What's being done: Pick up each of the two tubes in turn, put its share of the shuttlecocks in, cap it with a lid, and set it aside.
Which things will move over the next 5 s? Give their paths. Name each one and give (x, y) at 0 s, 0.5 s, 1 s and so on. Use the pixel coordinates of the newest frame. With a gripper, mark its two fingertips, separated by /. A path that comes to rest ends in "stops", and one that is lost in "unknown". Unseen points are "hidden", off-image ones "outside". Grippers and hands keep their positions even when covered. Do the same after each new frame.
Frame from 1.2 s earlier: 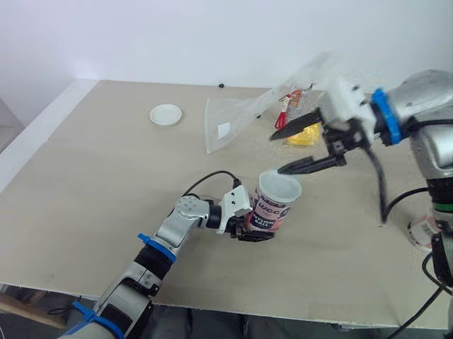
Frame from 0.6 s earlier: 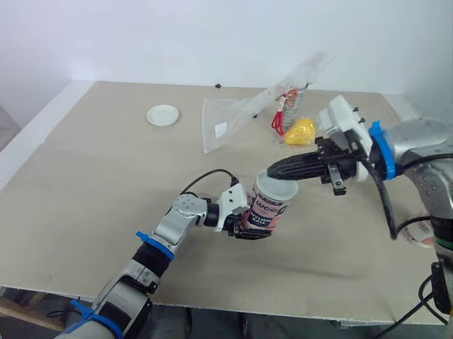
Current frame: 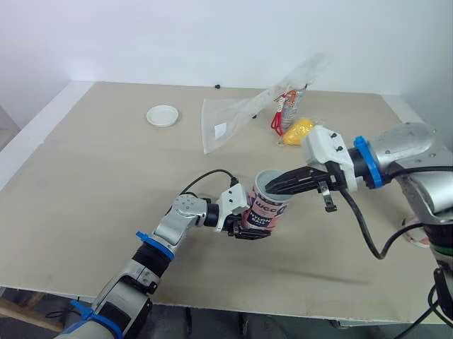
pink shuttlecock tube: (268, 203) (263, 201) (258, 199) (254, 200) (254, 205) (252, 207) (251, 208) (248, 208) (243, 208) (244, 208) (267, 207)
white round lid: (275, 184) (269, 183) (264, 181) (260, 182) (259, 187) (257, 190) (255, 191) (252, 192) (246, 192) (246, 193) (272, 191)
left gripper: (271, 233)/(266, 202) (267, 231)/(261, 200) (263, 229)/(256, 198) (255, 230)/(249, 199) (242, 237)/(238, 205) (230, 239)/(227, 206) (225, 240)/(220, 208) (223, 242)/(217, 210) stops
right gripper: (265, 191)/(265, 187) (274, 200)/(274, 196) (282, 209)/(283, 206) (282, 222)/(285, 212) (272, 239)/(277, 215) (256, 245)/(263, 214) (245, 243)/(254, 212) (234, 241)/(244, 211) (225, 240)/(234, 211) (221, 238)/(232, 211) (241, 232)/(255, 210)

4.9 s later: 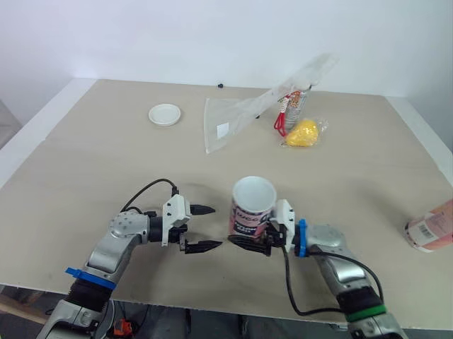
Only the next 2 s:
pink shuttlecock tube: (251, 210) (331, 197) (382, 190) (384, 193) (381, 195)
white round lid: (254, 194) (344, 180) (402, 171) (405, 175) (404, 176)
left gripper: (223, 242)/(216, 211) (228, 238)/(219, 207) (231, 234)/(220, 204) (232, 233)/(221, 202) (232, 231)/(222, 201)
right gripper: (227, 237)/(239, 212) (296, 212)/(319, 201) (341, 196)/(371, 194) (341, 202)/(372, 201) (337, 225)/(369, 225)

